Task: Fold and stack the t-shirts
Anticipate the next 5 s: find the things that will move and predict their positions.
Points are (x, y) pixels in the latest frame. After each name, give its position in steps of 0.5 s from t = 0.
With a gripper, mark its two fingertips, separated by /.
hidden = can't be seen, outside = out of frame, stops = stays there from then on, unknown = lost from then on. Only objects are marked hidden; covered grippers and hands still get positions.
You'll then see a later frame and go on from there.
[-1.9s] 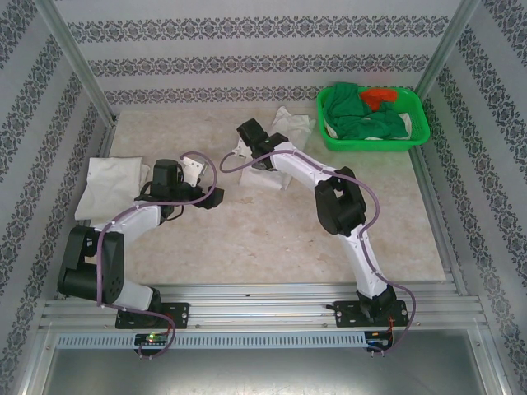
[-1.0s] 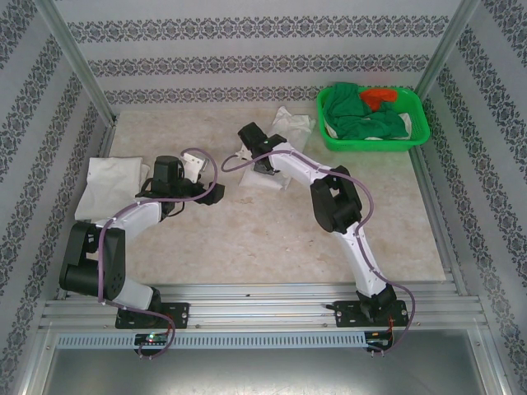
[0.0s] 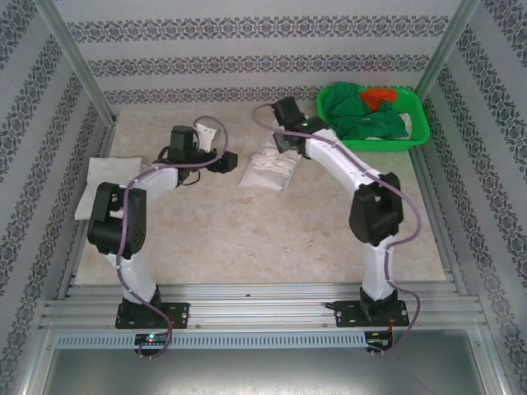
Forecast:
white t-shirt: (278, 152) (278, 160) (278, 168) (278, 175) (276, 175) (276, 174) (277, 172) (280, 169) (283, 166) (284, 164) (285, 162)
robot's left gripper: (219, 150)/(239, 156) (258, 165)/(263, 167) (254, 184)/(260, 187) (244, 202)/(254, 205) (208, 185)/(224, 187) (206, 189)/(223, 191) (210, 189)/(227, 193) (213, 189)/(229, 193) (214, 186)/(230, 190) (206, 177)/(225, 184) (202, 183)/(221, 190)
robot's right gripper: (295, 133)/(314, 128) (295, 147)/(309, 149) (286, 155)/(299, 158) (286, 167)/(305, 169) (256, 178)/(275, 161) (267, 166)/(284, 148) (270, 158)/(289, 140) (278, 168)/(299, 153) (291, 159)/(314, 149) (265, 188)/(278, 169) (271, 197)/(277, 184)

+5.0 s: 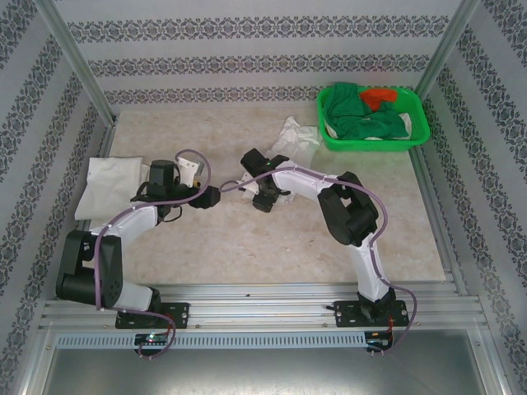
white t-shirt: (285, 162) (285, 167) (277, 185) (272, 199) (273, 194) (273, 193) (273, 193) (263, 210) (267, 207) (270, 203) (270, 201)
robot's left gripper: (202, 183)/(221, 190) (189, 183)/(213, 180) (203, 179)/(224, 171) (238, 189)/(245, 186) (250, 193)/(256, 190) (254, 189)/(259, 187) (260, 193)/(260, 193) (248, 215)/(248, 215) stops
robot's right gripper: (271, 197)/(277, 185) (274, 196)/(274, 196) (263, 221)/(264, 220) (276, 225)/(276, 224) (277, 220)/(277, 219) (275, 220)/(276, 219) (273, 218)/(274, 217) (259, 213)/(259, 212) (275, 190)/(276, 190) (284, 179)/(284, 178) (285, 180)/(285, 180)

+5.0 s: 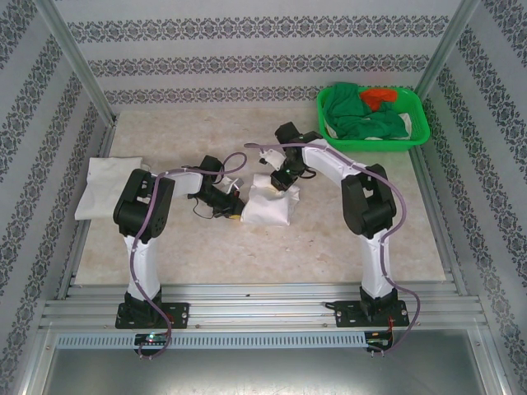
white t-shirt: (270, 201) (269, 197) (266, 198) (263, 199) (261, 200) (261, 200) (259, 199) (254, 196) stops
robot's left gripper: (247, 216)/(247, 216) (246, 216)/(247, 216) (224, 209)/(236, 208) (235, 178)/(250, 174) (246, 175)/(254, 172) (252, 175)/(252, 175) (247, 174)/(247, 174) (238, 169)/(238, 169) (232, 172)/(237, 169) (224, 160)/(240, 156) (236, 197)/(239, 196)
robot's right gripper: (285, 180)/(285, 180) (278, 174)/(293, 164) (293, 151)/(318, 152) (284, 174)/(305, 184) (281, 178)/(288, 181) (281, 177)/(282, 177) (278, 171)/(278, 172) (271, 165)/(271, 166) (267, 170)/(278, 173) (275, 172)/(291, 176) (272, 185)/(281, 187)

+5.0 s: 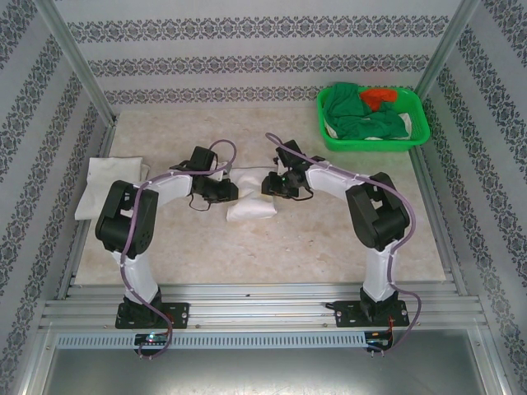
white t-shirt: (251, 194) (251, 194) (251, 196) (254, 196) (256, 196) (259, 197) (248, 200) (244, 201) stops
robot's left gripper: (235, 197)/(239, 196) (234, 197)/(239, 197) (233, 197)/(238, 196) (232, 196)/(238, 195) (231, 194)/(238, 192) (220, 178)/(238, 173) (223, 190)/(240, 181) (215, 203)/(232, 193) (220, 205)/(231, 195) (218, 208)/(230, 197) (226, 206)/(236, 198)
robot's right gripper: (272, 185)/(281, 187) (273, 178)/(287, 180) (253, 199)/(264, 198) (254, 193)/(267, 191) (255, 203)/(268, 200) (276, 173)/(294, 179) (255, 182)/(268, 187) (256, 183)/(267, 188) (254, 186)/(265, 192) (250, 188)/(261, 194) (249, 188)/(260, 193)

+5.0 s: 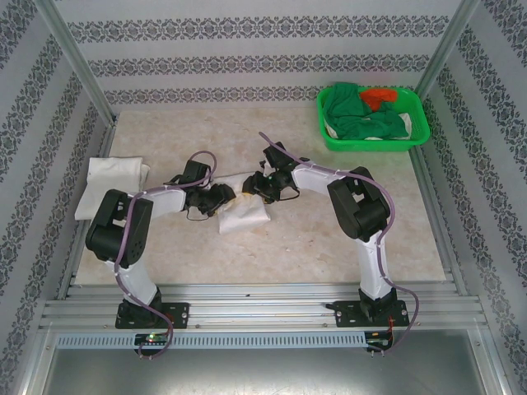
white t-shirt: (241, 202) (243, 199) (216, 193) (168, 183) (132, 176) (118, 177) (114, 182) (113, 186) stops
robot's left gripper: (226, 206)/(236, 198) (234, 198)/(235, 198) (209, 188)/(209, 188) (165, 171)/(166, 171) (128, 163)/(129, 163) (108, 163)/(109, 163) (108, 172)/(109, 172) (92, 179)/(114, 174) (93, 170)/(122, 160) (86, 161)/(117, 151) (98, 186)/(120, 169)
robot's right gripper: (249, 188)/(260, 193) (250, 185)/(263, 192) (255, 170)/(275, 179) (236, 167)/(256, 170) (233, 167)/(253, 169) (236, 169)/(256, 171) (236, 169)/(256, 171) (238, 172)/(258, 174) (239, 175)/(258, 177) (239, 175)/(259, 178) (243, 172)/(264, 175)

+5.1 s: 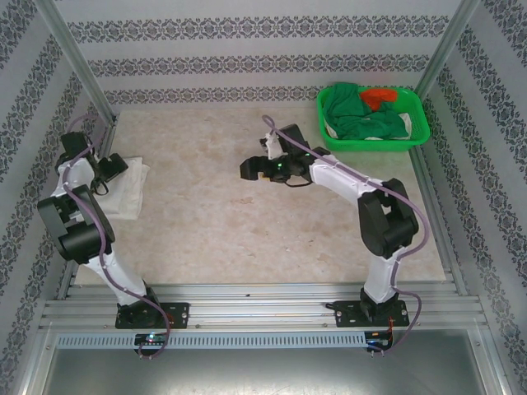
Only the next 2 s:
robot's left gripper: (99, 182)/(121, 165) (137, 170)/(166, 163) (147, 182)/(175, 178) (149, 188)/(176, 185) (157, 183)/(185, 182)
robot's right gripper: (247, 166)/(268, 170) (321, 147)/(349, 156) (369, 171)/(397, 182) (365, 173)/(394, 182) (361, 172)/(390, 181)

